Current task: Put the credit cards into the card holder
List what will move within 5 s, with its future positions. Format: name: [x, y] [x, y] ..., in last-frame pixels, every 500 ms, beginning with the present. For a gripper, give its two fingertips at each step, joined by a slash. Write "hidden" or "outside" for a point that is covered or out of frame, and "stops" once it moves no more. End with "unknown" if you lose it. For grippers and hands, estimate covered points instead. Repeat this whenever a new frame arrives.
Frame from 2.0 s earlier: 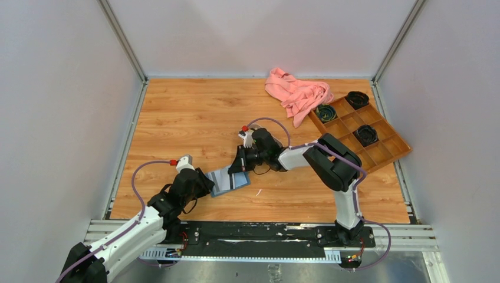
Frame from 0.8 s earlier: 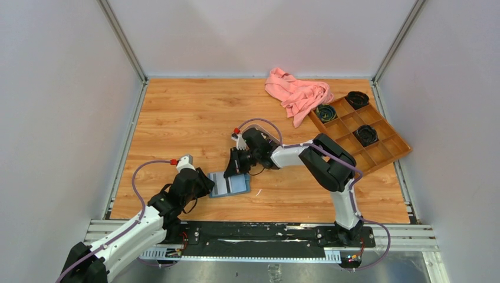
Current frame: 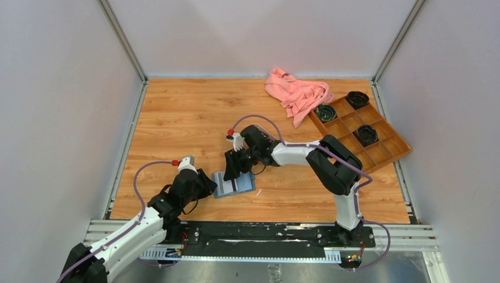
robot's left gripper: [210, 185]/[216, 184] [211, 186]/[216, 184] [211, 186]/[216, 184] [211, 186]/[216, 184] [212, 186]/[217, 184] [213, 186]/[218, 184] [213, 186]/[218, 184] [217, 186]/[222, 184] [220, 186]/[225, 184] [215, 186]/[226, 184] [214, 184]/[229, 182]
robot's right gripper: [224, 179]/[232, 175] [227, 182]/[234, 175] [229, 183]/[234, 175] [229, 180]/[233, 174] [231, 183]/[236, 178] [233, 180]/[239, 173] [238, 177]/[238, 177] [239, 181]/[239, 181] [235, 183]/[235, 183] [240, 175]/[240, 173] [268, 190]/[264, 181]

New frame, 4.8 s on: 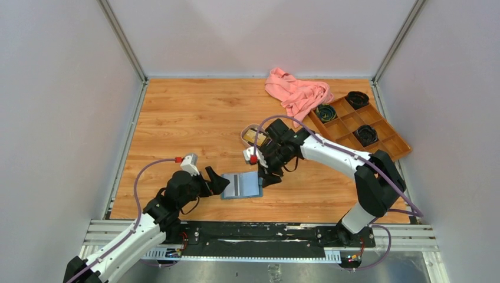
robot's left gripper: [213, 182]/[228, 180] [215, 185]/[231, 182] [215, 185]/[231, 183] [217, 185]/[231, 183] [217, 186]/[230, 183] [219, 186]/[229, 182] [220, 186]/[228, 183] [217, 186]/[230, 182] [223, 185]/[233, 181] [230, 183]/[238, 180] [234, 181]/[241, 178]
robot's right gripper: [262, 186]/[259, 177] [265, 186]/[263, 177] [262, 186]/[260, 177] [258, 185]/[257, 180] [255, 179]/[255, 179] [253, 179]/[253, 178] stops

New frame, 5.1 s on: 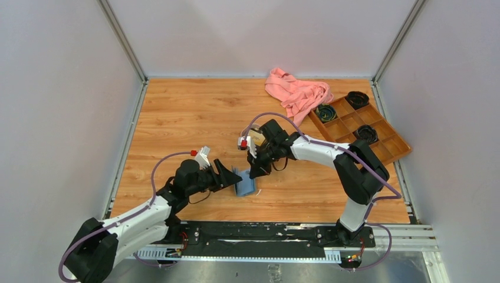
blue card holder: [245, 183] [247, 180] [248, 179] [249, 178] stops
robot's left gripper: [234, 181]/[241, 178] [238, 181]/[245, 177] [241, 177]/[248, 174] [244, 178]/[247, 176] [247, 177]/[248, 177] [250, 176]/[251, 176] [250, 176]/[251, 176] [250, 176]/[252, 176] [250, 176]/[252, 176] [238, 167]/[245, 166] [240, 164]/[249, 168]
robot's right gripper: [250, 177]/[250, 177] [251, 174]/[251, 173] [251, 174]/[252, 173] [252, 173]/[253, 171] [255, 171]/[257, 166] [257, 170]/[259, 163] [260, 165]/[261, 162] [259, 169]/[261, 162] [258, 167]/[259, 167] stops

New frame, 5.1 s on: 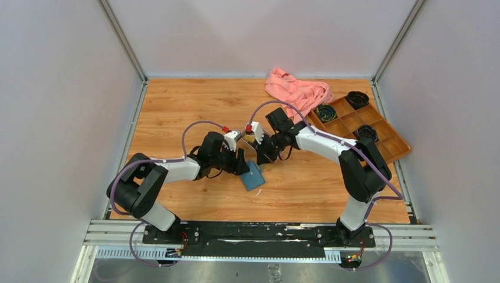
robot's left gripper: [242, 166]/[249, 169] [241, 175]/[241, 175] [240, 178]/[240, 178] stops
robot's right gripper: [258, 163]/[258, 163] [256, 165]/[256, 165] [252, 176]/[252, 176] [250, 180]/[250, 180] [249, 179]/[249, 179] [249, 177]/[249, 177] [249, 178]/[249, 178] stops

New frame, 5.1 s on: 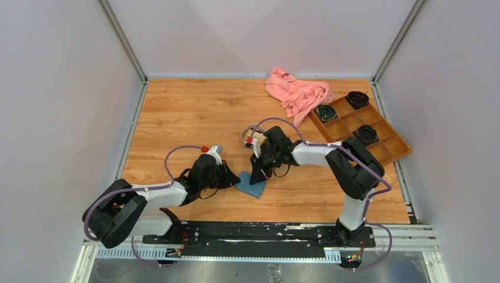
robot's right gripper: [251, 182]/[251, 182] [252, 184]/[253, 182] [255, 184]/[255, 181] [250, 182]/[251, 174] [251, 181]/[252, 171] [251, 182]/[251, 177] [251, 177]/[251, 177] [252, 176]/[252, 176] [251, 180]/[251, 180] stops

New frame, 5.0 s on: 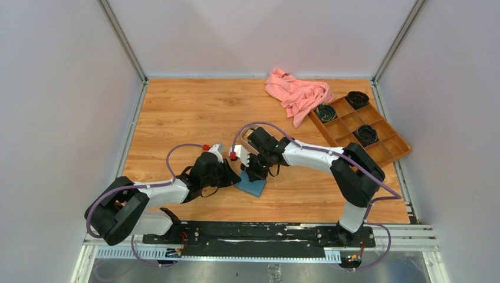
robot's left gripper: [240, 178]/[240, 178] [240, 178]/[240, 178] [236, 176]/[239, 175] [208, 137]/[228, 140] [195, 120]/[217, 127] [201, 126]/[220, 132] [201, 130]/[219, 135] [205, 99]/[219, 98] [200, 93]/[210, 90] [199, 93]/[210, 93] [208, 122]/[229, 131]
robot's right gripper: [250, 180]/[250, 180] [250, 182]/[250, 182] [253, 187]/[252, 173] [294, 140]/[305, 119] [327, 117]/[346, 106] [322, 116]/[340, 106] [321, 119]/[338, 110] [322, 117]/[338, 110] [322, 117]/[338, 112] [323, 117]/[339, 112] [325, 117]/[342, 111]

